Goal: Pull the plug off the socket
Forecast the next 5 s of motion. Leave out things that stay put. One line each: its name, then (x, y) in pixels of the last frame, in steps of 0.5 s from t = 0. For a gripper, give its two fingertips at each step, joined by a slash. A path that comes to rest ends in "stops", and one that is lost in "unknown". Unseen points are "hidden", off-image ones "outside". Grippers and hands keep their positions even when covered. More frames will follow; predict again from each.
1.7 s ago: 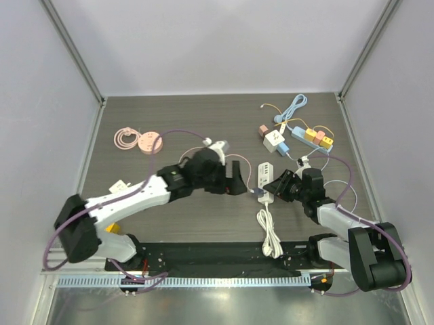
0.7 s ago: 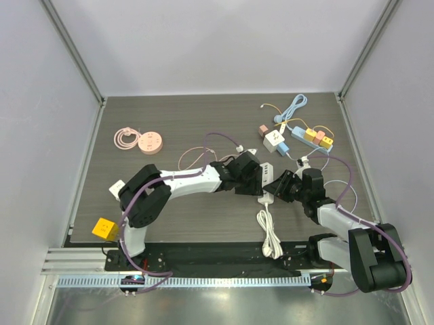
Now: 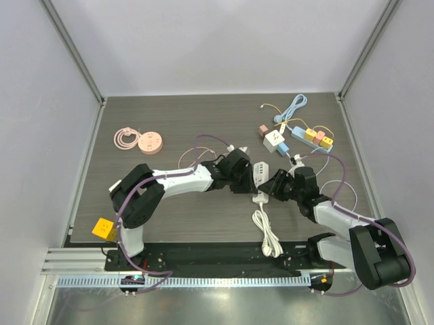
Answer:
white power strip: (260, 182) (261, 182) (261, 182) (258, 177) (240, 152) (221, 129) (209, 122) stops
robot's left gripper: (250, 191)/(255, 191) (226, 182)/(231, 181) (173, 201)/(178, 199) (165, 215)/(179, 204) (163, 210)/(181, 195) (156, 200)/(173, 183) (166, 201)/(182, 187) (171, 199)/(186, 187) (173, 200)/(186, 188) stops
robot's right gripper: (260, 187)/(265, 190) (262, 186)/(267, 188) (262, 186)/(267, 188) (258, 186)/(263, 188) (245, 168)/(251, 169) (217, 131)/(222, 132) (219, 130)/(234, 129) (269, 133)/(288, 131) (266, 143)/(284, 139) (266, 144)/(283, 140) (264, 141)/(279, 138)

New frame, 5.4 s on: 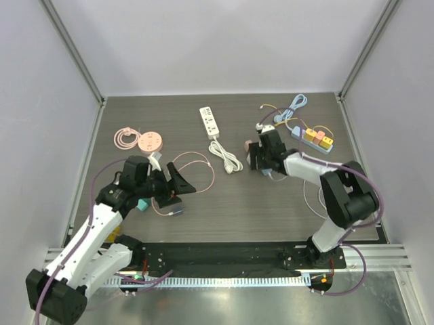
white cube socket: (256, 160) (256, 187) (255, 191) stops
brownish pink plug: (249, 146) (249, 172) (250, 176) (250, 176) (248, 177) (247, 174) (241, 167) (206, 151) (203, 211) stops
blue charger with white cable: (266, 170) (267, 199) (265, 204) stops
robot's left gripper: (182, 199)/(195, 189) (213, 195)/(225, 189) (233, 185)/(245, 177) (244, 188)/(256, 181) (249, 180)/(257, 176) (250, 177)/(256, 173) (241, 165)/(248, 161) (206, 150)/(214, 146) (200, 211)/(209, 209) (197, 211)/(210, 208) (214, 209)/(225, 207)
robot's right gripper: (253, 164)/(267, 162) (253, 195)/(269, 194) (251, 198)/(266, 197) (250, 198)/(265, 197) (250, 198)/(265, 197) (250, 199)/(265, 198) (251, 199)/(266, 198) (252, 199)/(267, 199) (252, 199)/(266, 198) (252, 199)/(266, 198) (248, 199)/(262, 199)

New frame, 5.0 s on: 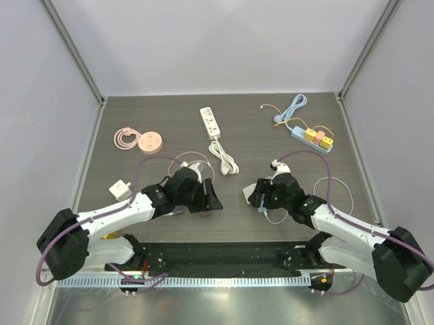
white cube socket: (253, 193) (250, 189) (254, 187) (256, 187) (257, 187) (254, 189) (254, 186) (267, 175) (263, 183) (258, 193) (252, 203)
blue charger with white cable: (262, 206) (256, 203) (257, 202) hidden hidden (252, 199) (248, 199) (241, 215) (234, 217) (226, 218) (219, 218)
robot's left gripper: (210, 209)/(222, 207) (239, 214)/(254, 215) (245, 206)/(260, 208) (250, 200)/(263, 202) (252, 200)/(260, 201) (247, 204)/(255, 206) (244, 201)/(252, 203) (236, 215)/(244, 218) (223, 211)/(232, 214) (209, 210)/(229, 216) (228, 191)/(250, 192)
robot's right gripper: (249, 199)/(263, 199) (244, 193)/(256, 198) (249, 189)/(257, 197) (251, 188)/(256, 199) (252, 188)/(256, 199) (249, 191)/(254, 202) (248, 187)/(251, 199) (262, 175)/(263, 187) (255, 176)/(263, 184) (252, 194)/(263, 197) (247, 212)/(257, 211)

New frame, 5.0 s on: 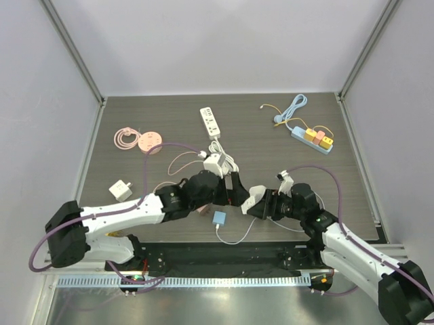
white cube socket: (252, 202) (248, 204) (245, 205) (239, 201) (223, 199) (230, 210) (233, 211) (235, 209) (224, 214) (214, 181) hidden
flat white plug adapter: (258, 193) (255, 193) (252, 193) (245, 188) (227, 185) (234, 195) (238, 194) (242, 196) (264, 187) (245, 212) (245, 212)
robot's left gripper: (227, 191)/(249, 194) (231, 202)/(253, 202) (240, 207)/(251, 204) (233, 198)/(245, 196) (214, 201)/(227, 201) (220, 210)/(233, 212) (225, 208)/(239, 213) (226, 212)/(241, 218) (214, 214)/(229, 220) (205, 180)/(221, 182) (233, 143)/(247, 145)
robot's right gripper: (248, 212)/(257, 211) (245, 215)/(254, 212) (244, 216)/(254, 212) (242, 208)/(251, 204) (245, 202)/(257, 200) (237, 194)/(247, 194) (237, 195)/(242, 197) (242, 195)/(244, 197) (262, 187)/(264, 189) (242, 211)/(246, 213) (243, 200)/(260, 205)

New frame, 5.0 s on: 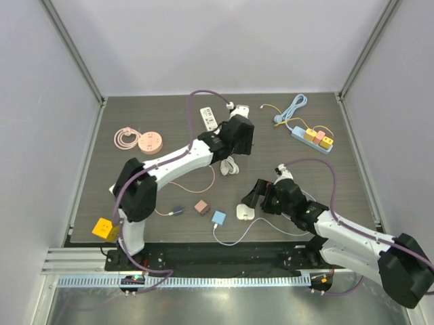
light blue power strip: (312, 140) (312, 140) (312, 140) (312, 140) (312, 140) (307, 142) (293, 146) (286, 148) stops
yellow plug: (326, 142) (326, 142) hidden hidden (326, 142) (319, 145) (299, 152) (288, 154) (288, 154) (288, 154) hidden
robot's left gripper: (233, 143)/(247, 145) (235, 138)/(248, 140) (224, 139)/(246, 142) (218, 191)/(239, 192) (211, 214)/(230, 217) (210, 209)/(229, 213) (215, 211)/(235, 213) (244, 191)/(259, 192) (273, 167)/(282, 167) (275, 157)/(286, 156) (281, 158)/(295, 158)
robot's right gripper: (243, 200)/(260, 205) (257, 196)/(277, 202) (277, 175)/(297, 186) (326, 141)/(343, 159) (340, 129)/(352, 146) (325, 137)/(332, 148) (293, 156)/(301, 167) (299, 162)/(309, 174) (304, 162)/(313, 170) (295, 165)/(305, 173) (300, 167)/(310, 176)

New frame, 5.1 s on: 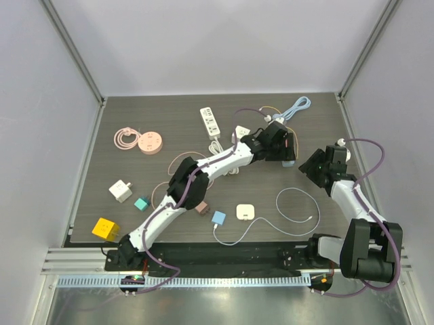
light blue power strip: (286, 148) (286, 147) (287, 143) (275, 153) (275, 163) (277, 165) (277, 165) (274, 164) (269, 163) (267, 164) (281, 159)
yellow plug: hidden hidden hidden (270, 160) (267, 170) (268, 172) (267, 173) (264, 172) (260, 172) (257, 171) (258, 163)
robot's left gripper: (281, 159)/(295, 159) (280, 157)/(294, 157) (280, 153)/(287, 152) (267, 166)/(272, 166) (266, 175)/(271, 175) (267, 178)/(272, 177) (268, 179)/(273, 178) (264, 178)/(269, 176) (260, 178)/(264, 176) (254, 177)/(259, 175) (256, 168)/(261, 166)
robot's right gripper: (300, 168)/(310, 176) (299, 169)/(309, 178) (293, 171)/(304, 181) (286, 165)/(296, 174) (279, 171)/(288, 179) (276, 178)/(284, 185) (276, 176)/(281, 180) (275, 175)/(278, 178) (270, 174)/(275, 177) (267, 175)/(271, 178) (280, 169)/(284, 172)

